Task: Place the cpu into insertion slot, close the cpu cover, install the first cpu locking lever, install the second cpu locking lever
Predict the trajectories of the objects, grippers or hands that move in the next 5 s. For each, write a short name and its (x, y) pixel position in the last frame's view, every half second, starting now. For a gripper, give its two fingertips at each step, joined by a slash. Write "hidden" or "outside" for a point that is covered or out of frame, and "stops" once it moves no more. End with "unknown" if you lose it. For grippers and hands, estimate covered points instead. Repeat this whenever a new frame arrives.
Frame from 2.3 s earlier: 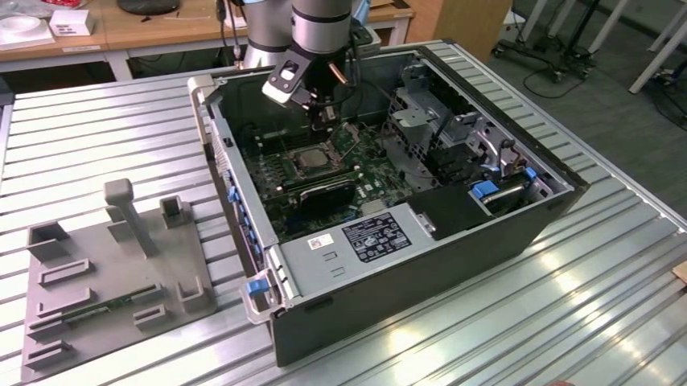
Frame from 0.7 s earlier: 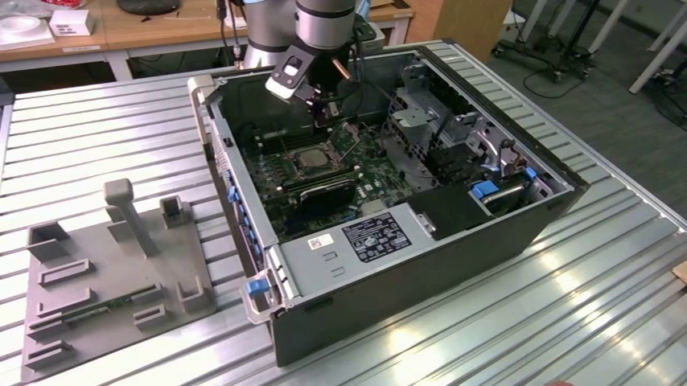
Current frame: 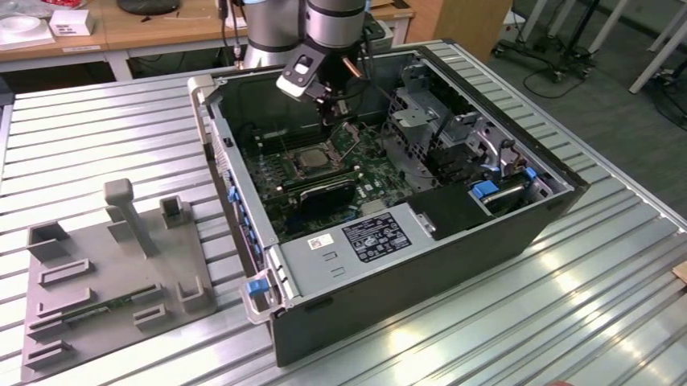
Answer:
gripper: (327, 137)/(327, 137) (328, 137)/(328, 137) (328, 136)/(328, 136) (328, 135)/(328, 135) (328, 135)/(328, 135) (328, 135)/(328, 134) (331, 134)/(331, 134) (336, 133)/(336, 132) (343, 131)/(343, 131) stops

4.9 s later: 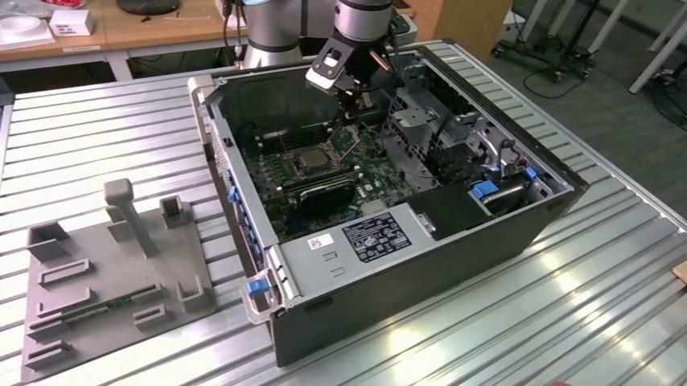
gripper: (348, 130)/(348, 130) (351, 129)/(351, 129) (357, 127)/(356, 127) (361, 126)/(361, 126) (364, 126)/(364, 126) (364, 127)/(364, 127) stops

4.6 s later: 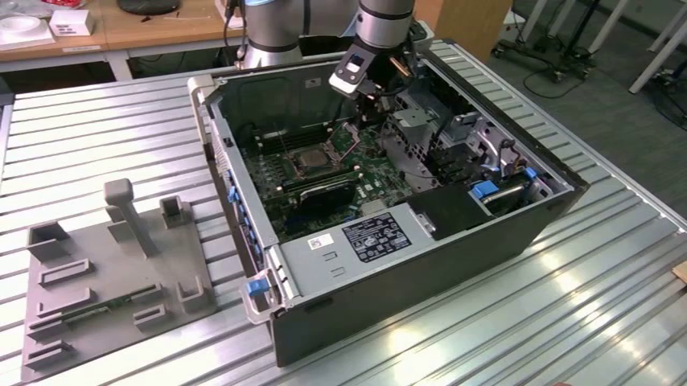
metal cpu socket cover: (343, 140) (343, 140) (341, 139) (338, 139) (334, 138) (328, 143) (321, 149) (315, 154) stops
gripper: (364, 131)/(363, 130) (363, 132)/(363, 132) (361, 133)/(361, 133) (354, 135)/(354, 135) (346, 137)/(346, 137) (336, 140)/(336, 140) (332, 142)/(332, 141) (329, 143)/(329, 143) stops

